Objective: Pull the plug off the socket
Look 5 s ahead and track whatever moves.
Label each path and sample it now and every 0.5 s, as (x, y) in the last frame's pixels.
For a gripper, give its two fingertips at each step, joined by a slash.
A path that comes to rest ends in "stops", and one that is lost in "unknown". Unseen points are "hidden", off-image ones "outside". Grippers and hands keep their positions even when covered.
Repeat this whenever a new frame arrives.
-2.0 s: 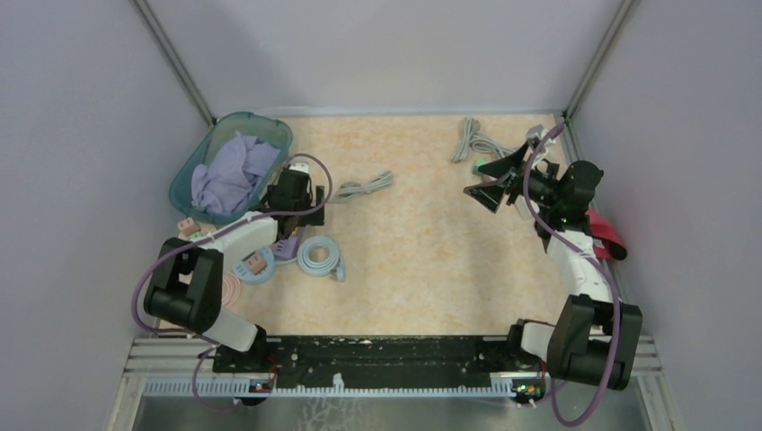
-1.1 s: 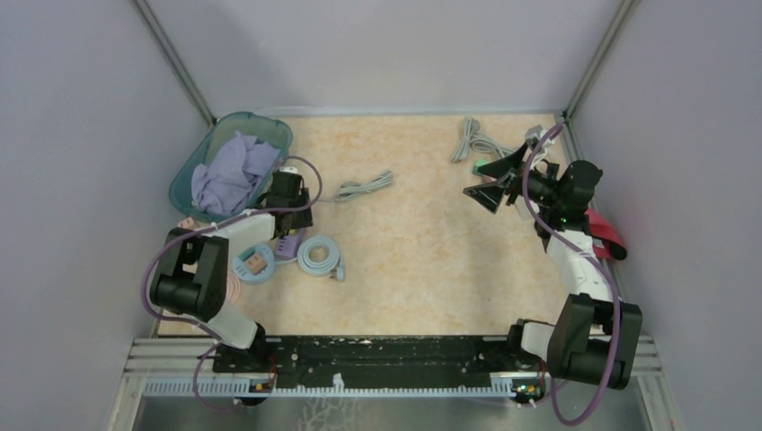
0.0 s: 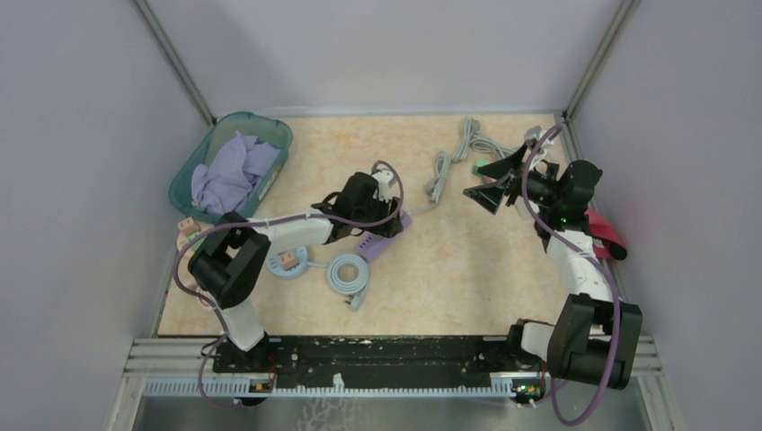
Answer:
purple power strip: (383, 237) (402, 264) (404, 269) (406, 275) (408, 280) stops
bundled grey cord: (439, 179) (467, 212) (472, 219) (477, 225) (482, 232) stops
robot's left gripper: (385, 221)/(402, 227) (406, 249)/(421, 260) (415, 263)/(427, 278) (421, 263)/(433, 280) (416, 251)/(434, 279) (391, 243)/(412, 272) (375, 249)/(394, 277) (373, 256)/(391, 285) (379, 267)/(393, 297) (380, 264)/(393, 294) (387, 264)/(397, 291)
robot's right gripper: (465, 189)/(478, 168) (465, 189)/(478, 168) (465, 190)/(478, 169) (465, 190)/(478, 170) (464, 192)/(477, 172) (464, 193)/(477, 173) (464, 194)/(477, 173) (449, 207)/(458, 181) (418, 254)/(416, 218) (409, 287)/(400, 259) (407, 281)/(403, 269)

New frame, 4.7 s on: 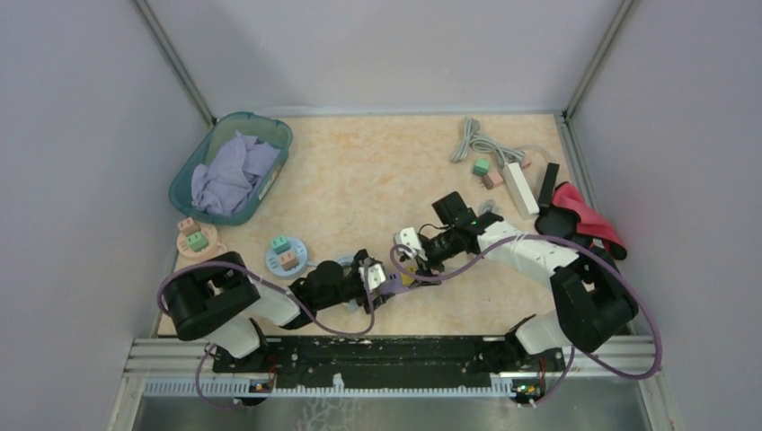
purple power strip: (410, 280) (412, 278) (416, 275) (419, 273) (420, 271) stops
yellow plug: (410, 275) (411, 272) (416, 270) (419, 268) (420, 266) stops
robot's left gripper: (383, 264)/(394, 293) (387, 264)/(398, 291) (394, 261)/(403, 287) (400, 263)/(407, 284) stops
robot's right gripper: (408, 286)/(400, 262) (407, 277)/(404, 270) (412, 274)/(410, 267) (418, 269)/(416, 261) stops

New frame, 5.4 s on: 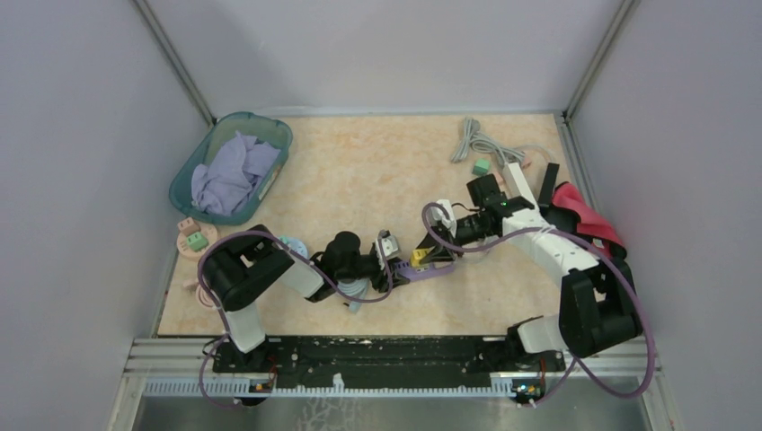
yellow plug: (419, 256) (441, 215) (469, 192) (479, 187) (477, 187) (474, 187) (472, 187) hidden hidden hidden (472, 187)
robot's right gripper: (418, 259)/(416, 251) (440, 212)/(442, 206) (471, 184)/(477, 183) (479, 182)/(486, 183) (476, 174)/(483, 174) (472, 176)/(493, 176) (472, 165)/(496, 162) (450, 169)/(467, 153) (442, 213)/(451, 189) (443, 235)/(447, 202) (439, 246)/(441, 211)

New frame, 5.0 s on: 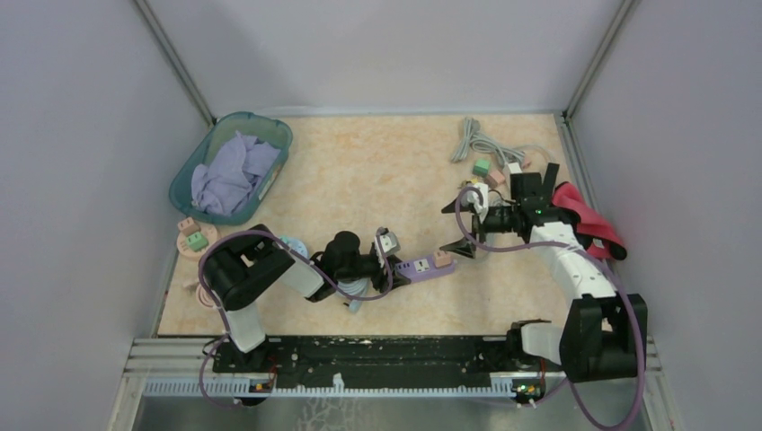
robot's right gripper: (439, 247)/(440, 212) (437, 257)/(435, 222) (434, 265)/(430, 231) (434, 266)/(430, 237) (438, 264)/(436, 253) (437, 265)/(435, 257) stops

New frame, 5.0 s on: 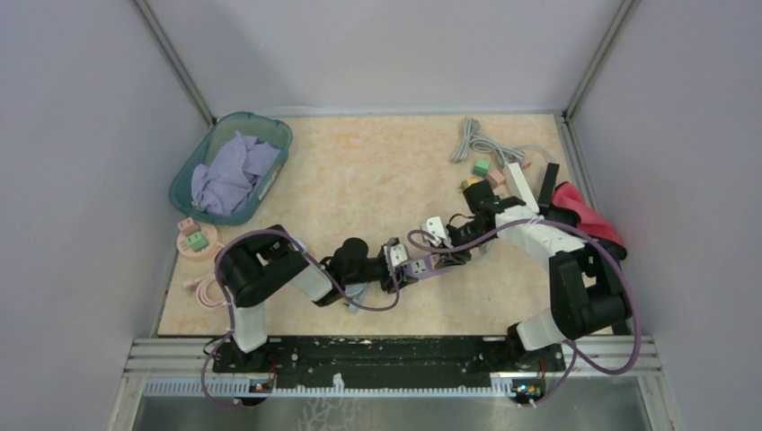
pink plug: (441, 258) (440, 258) (439, 255) (443, 239) (454, 214) (462, 206) (472, 198) (476, 200) (482, 208) stops
robot's right gripper: (433, 265)/(430, 257) (437, 266)/(434, 258) (433, 264)/(431, 256) (436, 245)/(435, 237) (449, 214)/(451, 207) (457, 199)/(461, 193) (471, 186)/(477, 183) (473, 190)/(480, 189) (473, 192)/(490, 190) (452, 204)/(462, 183) (445, 253)/(445, 218)

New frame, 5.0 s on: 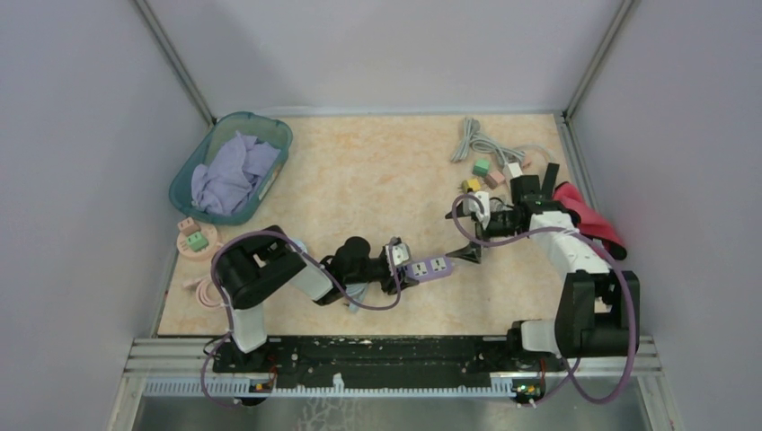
purple power strip: (423, 270) (421, 272) (421, 273) (421, 274) (418, 273) (417, 262) (429, 233) (450, 189) (464, 173) (452, 173) (431, 162)
robot's left gripper: (414, 265)/(419, 282) (414, 267)/(419, 284) (414, 268)/(419, 285) (413, 268)/(418, 285) (412, 266)/(417, 284) (400, 248)/(412, 280) (383, 233)/(401, 264) (372, 240)/(392, 268) stops
robot's right gripper: (445, 253)/(444, 218) (441, 264)/(437, 229) (436, 270)/(430, 236) (433, 281)/(423, 249) (430, 281)/(423, 262) (425, 271)/(420, 256) (436, 246)/(437, 231) (452, 206)/(462, 196) (466, 189)/(479, 184) (460, 190)/(472, 184) (434, 176)/(442, 165)

